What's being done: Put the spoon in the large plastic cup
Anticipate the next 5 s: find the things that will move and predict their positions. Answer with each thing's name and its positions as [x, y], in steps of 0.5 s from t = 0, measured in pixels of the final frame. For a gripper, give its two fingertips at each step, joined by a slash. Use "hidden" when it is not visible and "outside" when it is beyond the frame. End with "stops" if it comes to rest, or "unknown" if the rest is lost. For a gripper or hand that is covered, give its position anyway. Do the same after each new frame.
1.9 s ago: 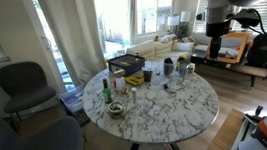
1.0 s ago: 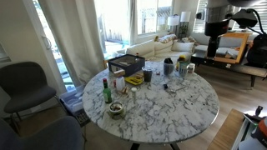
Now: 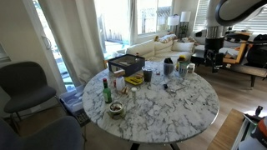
gripper: [207, 67]/[214, 73] [197, 61]/[200, 68] [193, 70]/[196, 77] [193, 73]/[196, 80] [185, 75]/[190, 81] [186, 78]/[191, 84] [184, 79]/[190, 85] [177, 83]/[185, 89] [174, 84]/[182, 90] [175, 86]/[182, 92] [176, 89]/[181, 93]

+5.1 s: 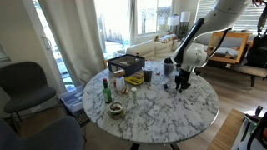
metal spoon: [177, 90] [176, 88] [170, 80] [163, 70] [163, 60] [167, 51] [169, 53] [169, 57] [167, 54] [170, 48] [169, 51]
gripper: [177, 89]/[180, 92] [176, 90]/[177, 90] [171, 82]/[172, 83] [162, 70]/[162, 71] [162, 61]/[162, 62] [165, 50]/[165, 50] [176, 42]/[175, 43] [167, 58]/[167, 59] [166, 54]/[165, 54] [169, 47]/[168, 47] [168, 50]/[167, 50]

